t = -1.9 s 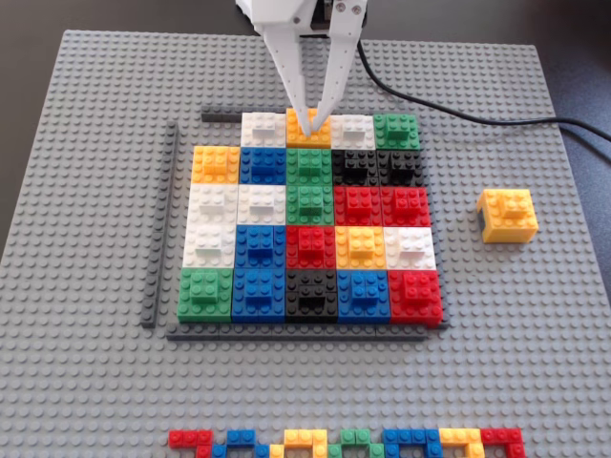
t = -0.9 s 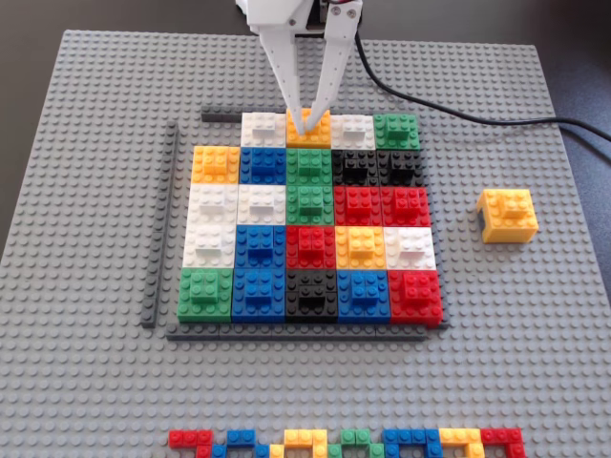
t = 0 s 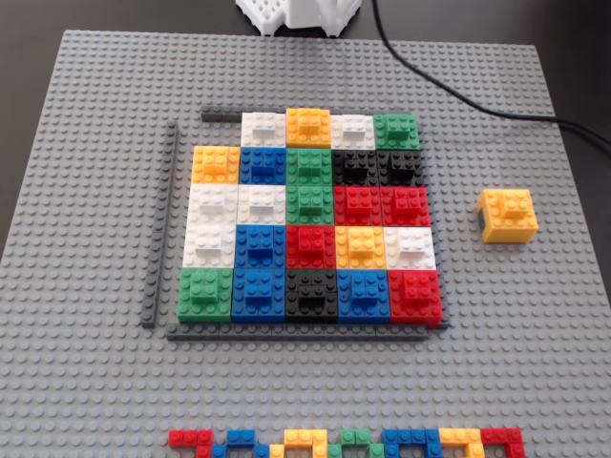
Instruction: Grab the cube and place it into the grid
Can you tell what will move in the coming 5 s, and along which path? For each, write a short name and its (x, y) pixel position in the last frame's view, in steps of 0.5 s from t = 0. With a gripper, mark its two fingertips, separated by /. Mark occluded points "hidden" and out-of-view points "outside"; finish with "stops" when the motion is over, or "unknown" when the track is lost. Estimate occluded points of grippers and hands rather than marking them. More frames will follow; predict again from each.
white gripper: outside outside (475, 53)/(483, 49) (500, 124)/(547, 126) (504, 177)/(576, 178) (499, 193)/(574, 194) (495, 202)/(569, 203) (493, 209)/(567, 210) (496, 213)/(566, 213) (497, 214)/(547, 213) (497, 215)/(528, 214)

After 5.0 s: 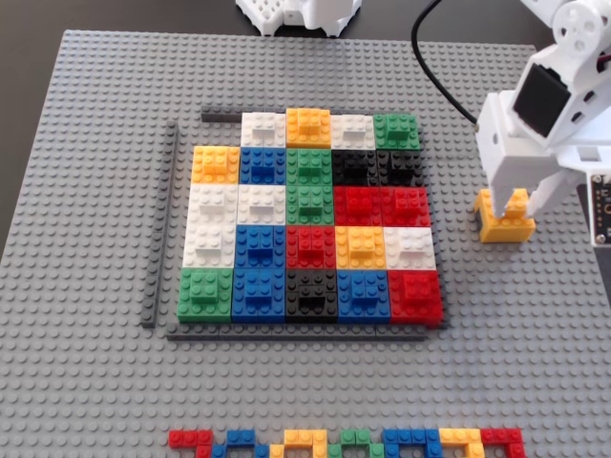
yellow brick cube: (504, 215) (495, 187) (481, 112) (368, 63) (238, 54) (204, 89) (205, 112) (218, 122) (218, 129) stops
white gripper: (497, 215)/(528, 214) (490, 187)/(521, 185) (475, 108)/(510, 104) (356, 53)/(394, 51) (219, 45)/(256, 46) (187, 81)/(220, 83) (189, 105)/(219, 108) (200, 115)/(231, 119) (202, 125)/(232, 128) (203, 129)/(233, 132) (202, 131)/(241, 138)

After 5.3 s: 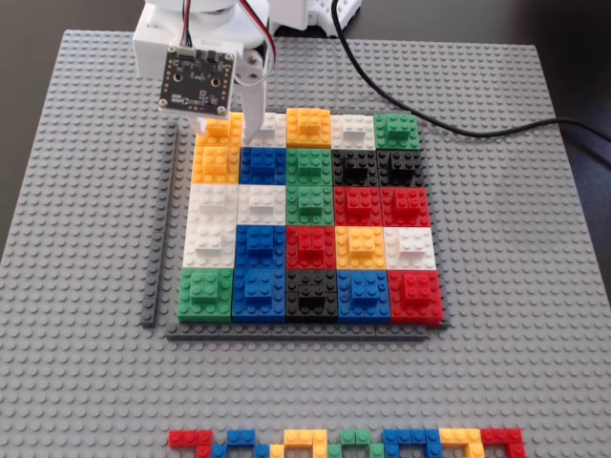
white gripper: (201, 133)/(246, 142) outside outside outside outside outside (312, 117)/(319, 112) (311, 127)/(319, 121) (306, 131)/(313, 126) (301, 132)/(308, 128) (299, 132)/(306, 128)

